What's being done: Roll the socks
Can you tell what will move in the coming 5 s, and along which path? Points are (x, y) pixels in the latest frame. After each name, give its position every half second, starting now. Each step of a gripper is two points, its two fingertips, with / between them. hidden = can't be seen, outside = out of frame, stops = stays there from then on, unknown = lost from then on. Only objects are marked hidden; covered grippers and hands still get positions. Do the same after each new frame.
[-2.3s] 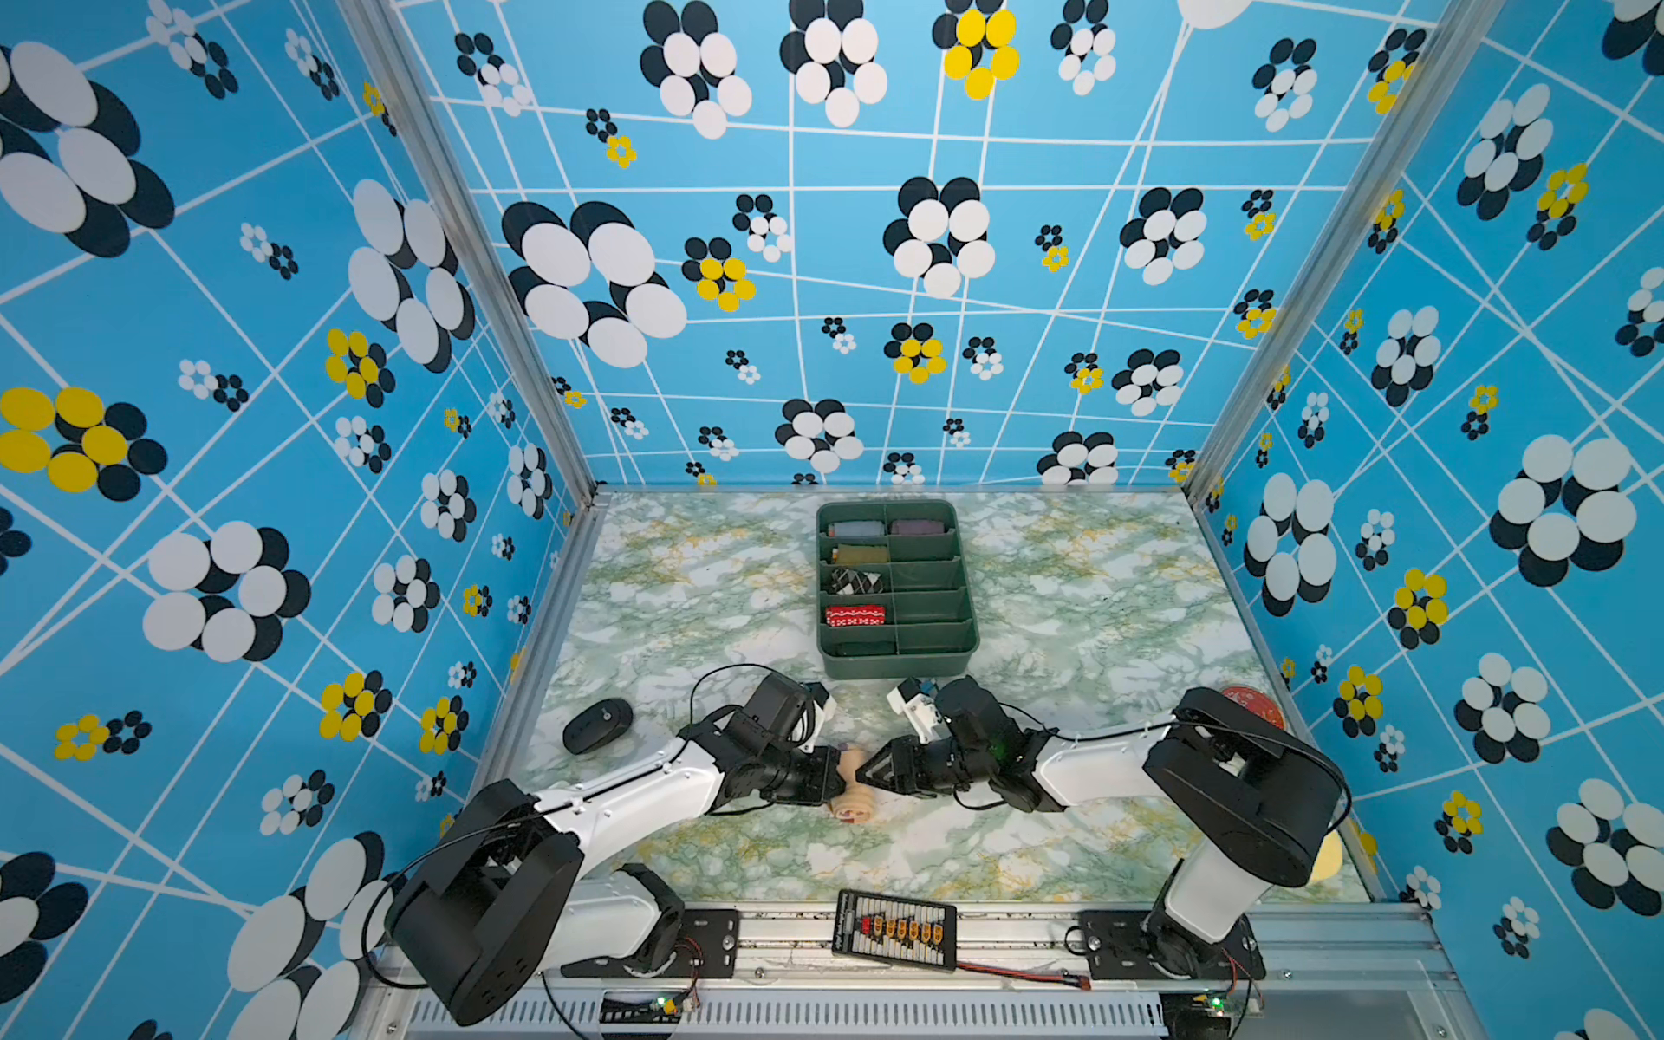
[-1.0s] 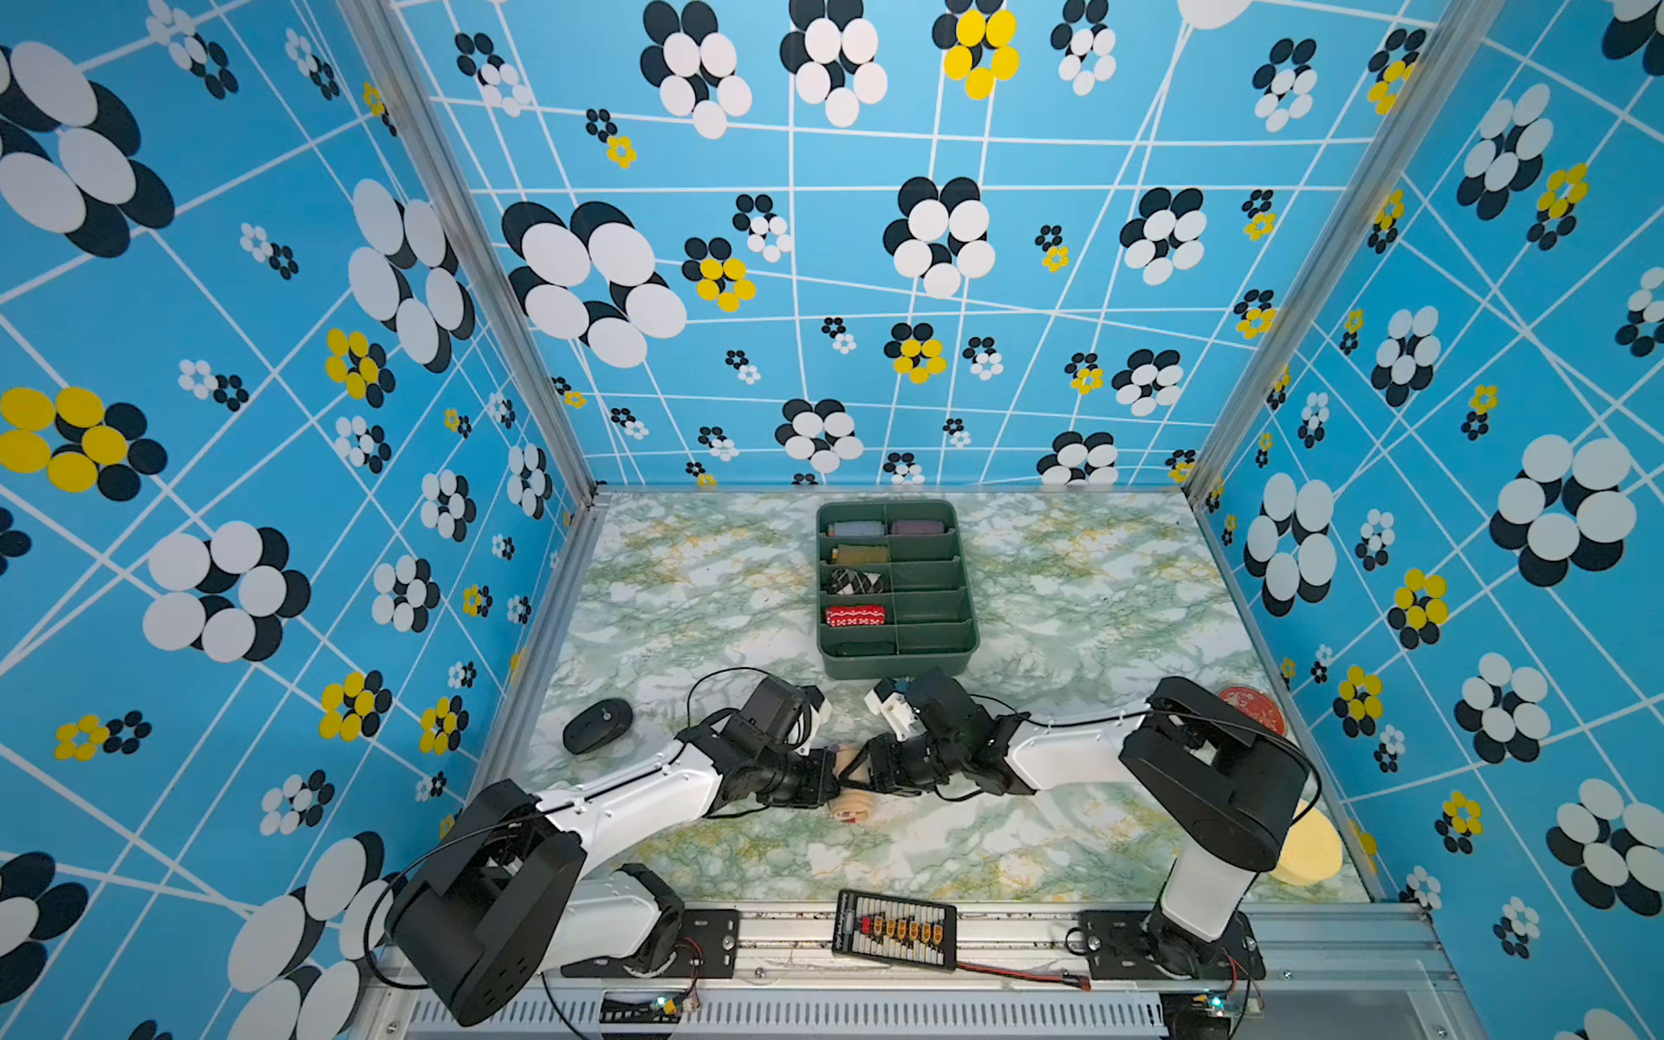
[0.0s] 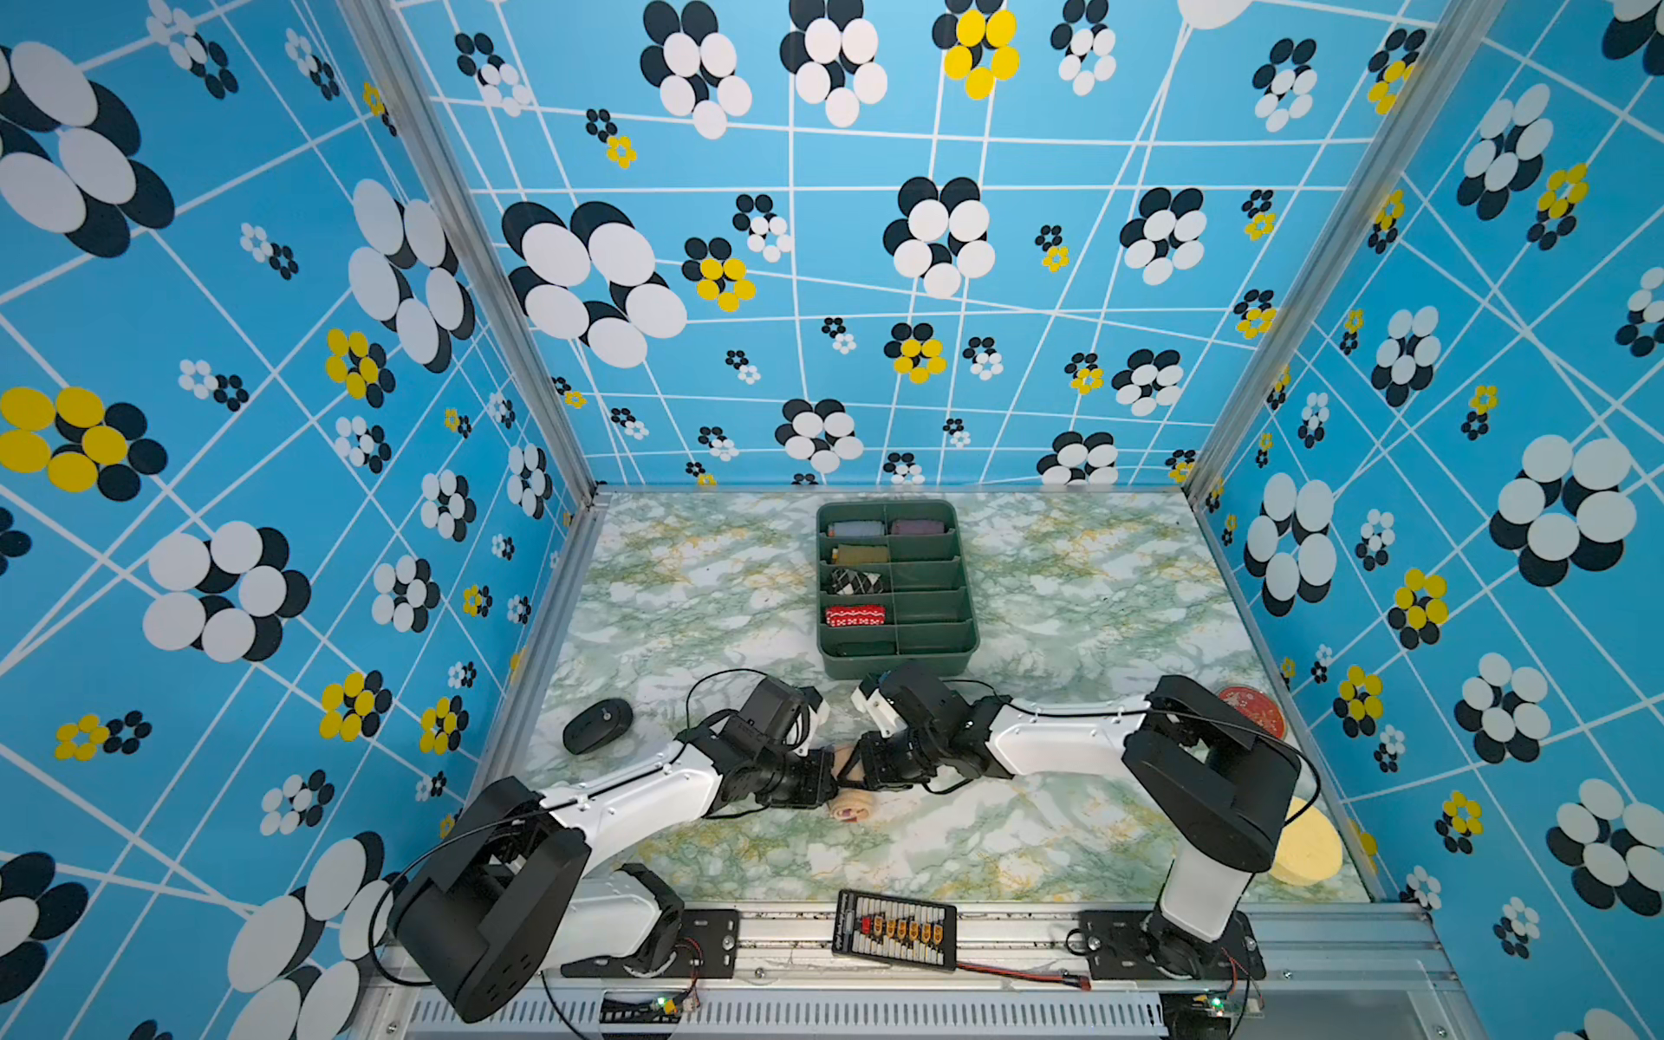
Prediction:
beige sock with maroon trim: (850, 785) (847, 787) (840, 790) (859, 778) (926, 660) (970, 603) (979, 598) (976, 605) (964, 621) (944, 640) (897, 664)
green divided organizer tray: (894, 588) (894, 588) (894, 588) (894, 588) (894, 588) (893, 588) (892, 588) (891, 593) (888, 606) (887, 619) (890, 628)
robot's left gripper: (838, 793)/(838, 793) (837, 792)/(837, 792) (820, 772)/(820, 772) (808, 733)/(808, 733) (820, 695)/(820, 695) (834, 638)/(839, 638) (810, 629)/(823, 629) (820, 630)/(820, 630) (808, 630)/(808, 630) (799, 634)/(800, 634) (796, 623)/(796, 623)
robot's right gripper: (839, 783)/(852, 783) (838, 784)/(850, 782) (832, 791)/(844, 787) (855, 786)/(866, 780) (923, 659)/(935, 656) (973, 595)/(986, 594) (979, 601)/(991, 600) (980, 599)/(992, 598) (972, 604)/(983, 603) (940, 644)/(950, 641) (894, 668)/(904, 664)

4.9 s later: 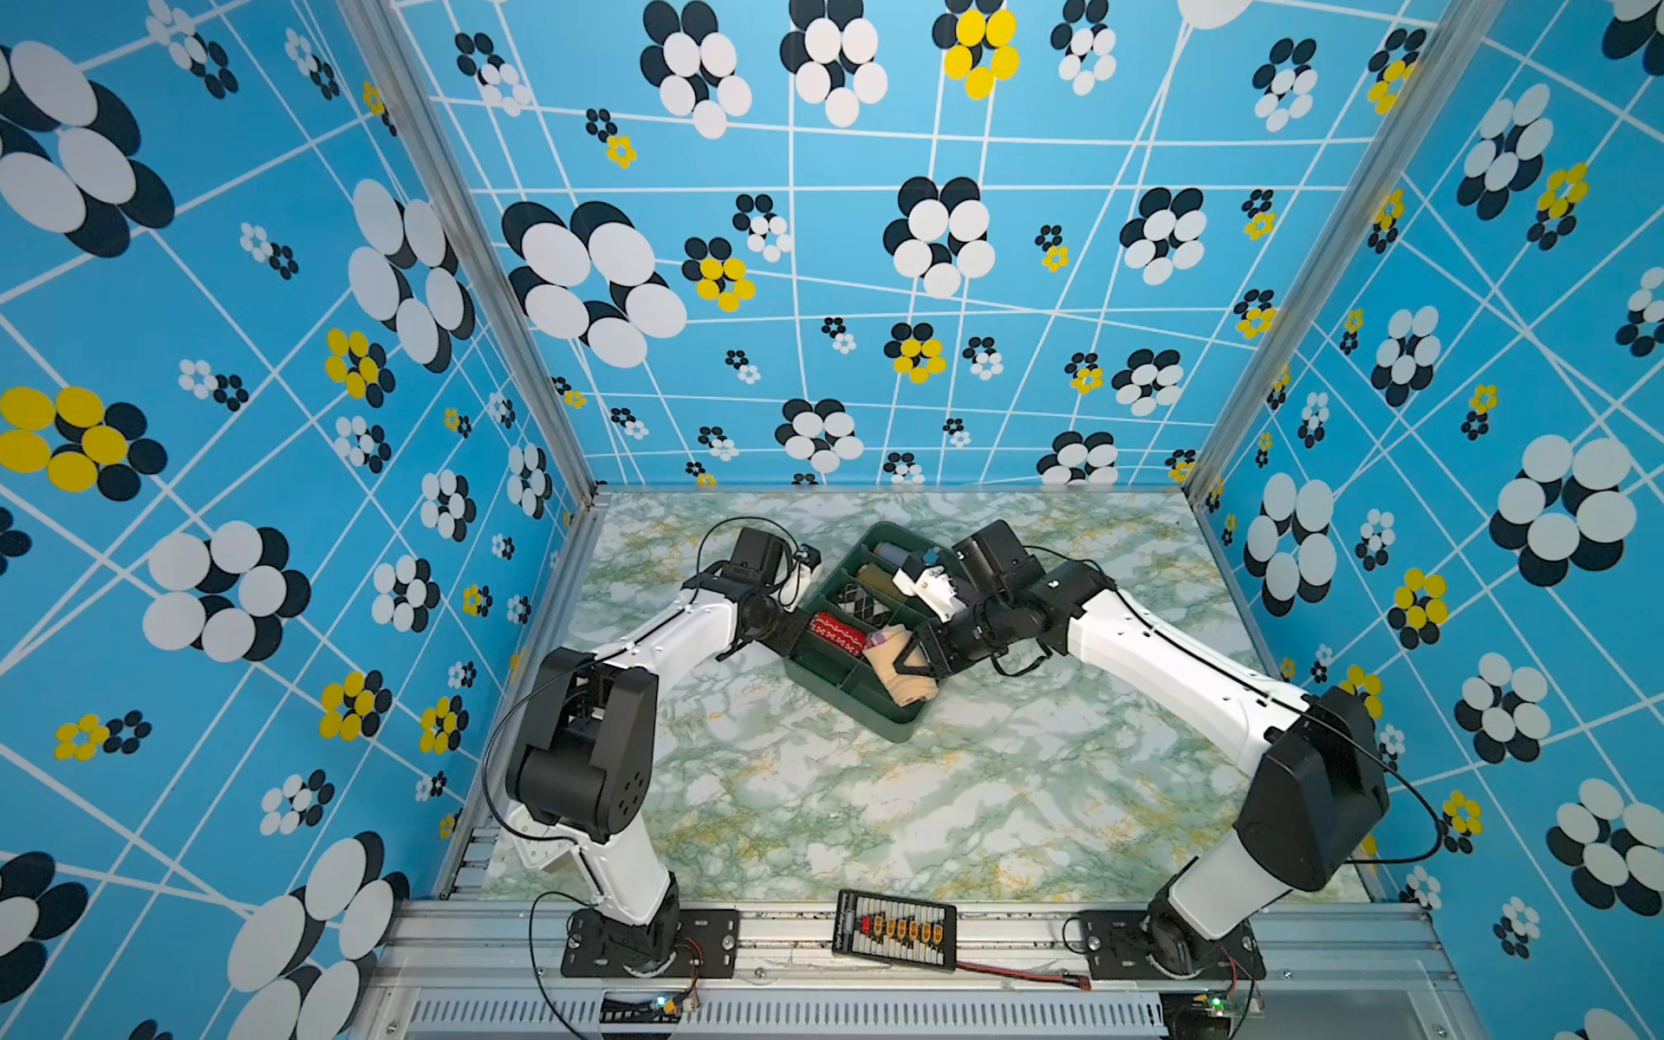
beige sock with maroon trim: (900, 666) (881, 658) (879, 666) (868, 667) stops
robot's left gripper: (794, 627)/(794, 628) (792, 606)/(801, 610) (782, 573)/(794, 576) (780, 580)/(791, 583) (777, 587)/(788, 590) (775, 596)/(786, 599) (773, 596)/(784, 599) (768, 599)/(781, 602) stops
robot's right gripper: (898, 667)/(907, 663) (879, 658)/(888, 654) (876, 665)/(885, 661) (862, 664)/(870, 660) (860, 673)/(868, 670) (870, 672)/(879, 668) (868, 680)/(878, 675) (867, 686)/(877, 680) (863, 692)/(872, 685) stops

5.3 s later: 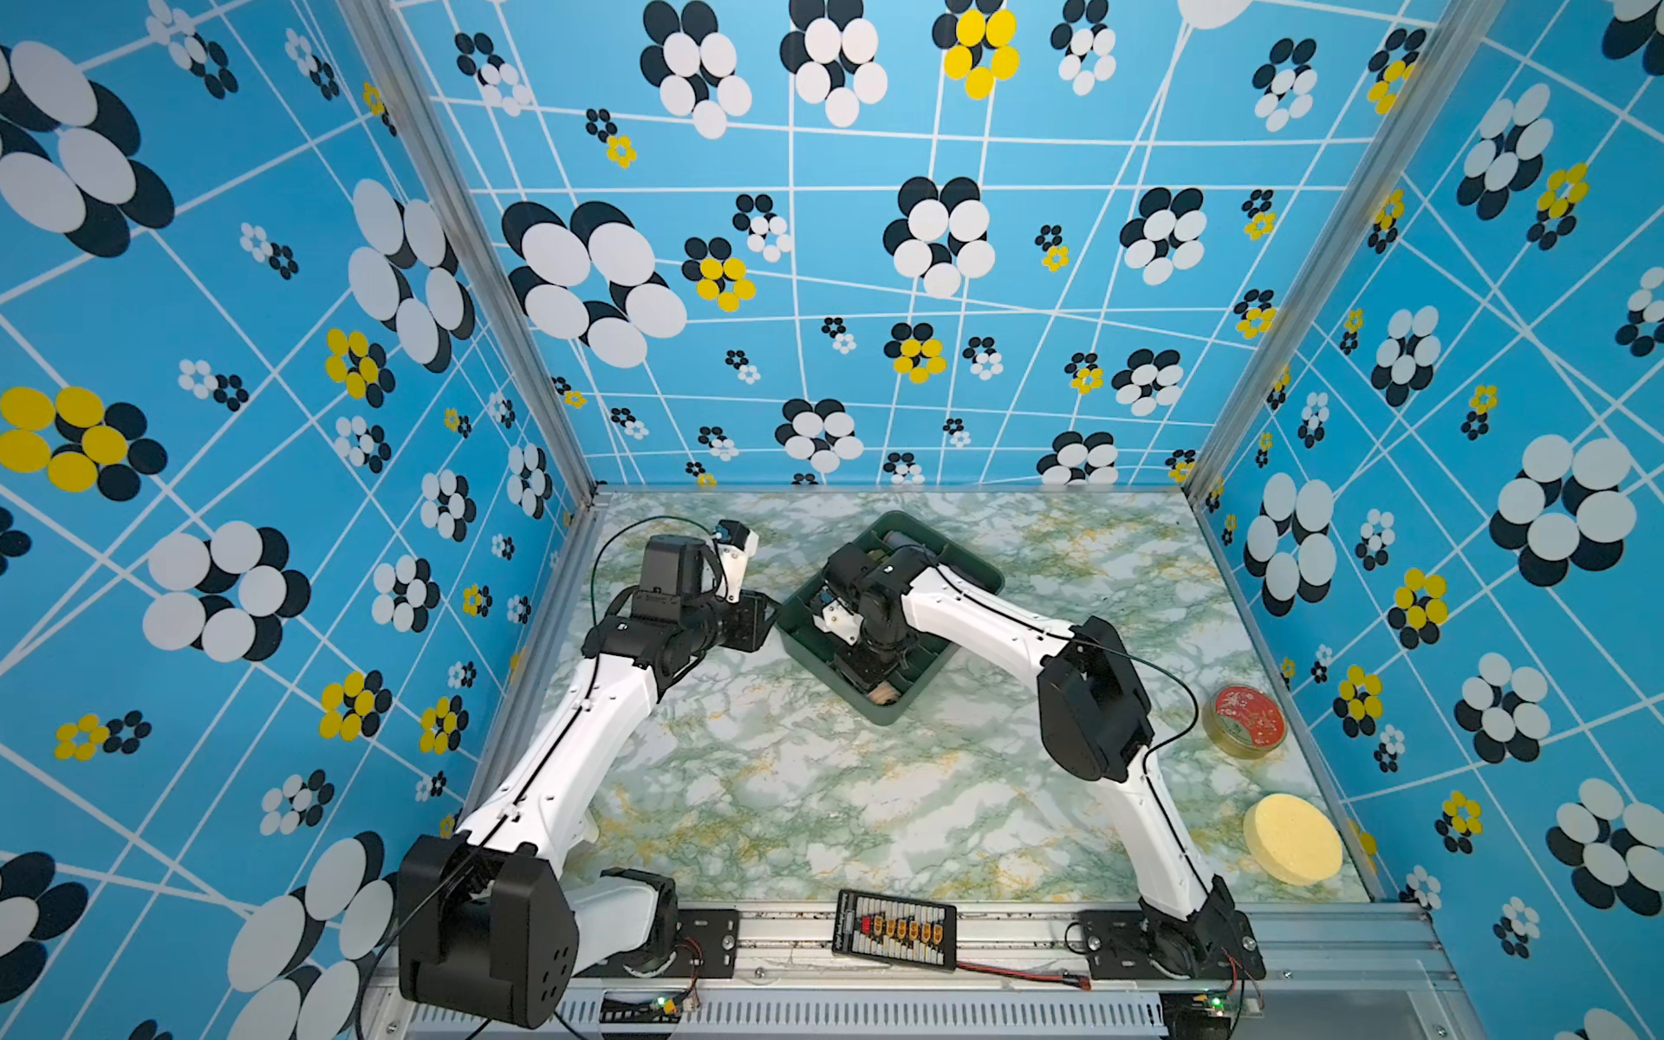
robot's left gripper: (760, 605)/(780, 609) (760, 606)/(780, 610) (756, 610)/(777, 613) (735, 602)/(783, 611) (703, 610)/(764, 613) (659, 631)/(722, 627) stops
robot's right gripper: (854, 690)/(874, 673) (854, 687)/(875, 668) (862, 634)/(887, 618) (943, 605)/(973, 596) (1067, 627)/(1109, 630) (1088, 633)/(1129, 642) (1096, 634)/(1137, 644) (1119, 619)/(1161, 630) (1111, 621)/(1152, 629) (1094, 617)/(1157, 627) (1094, 617)/(1158, 627)

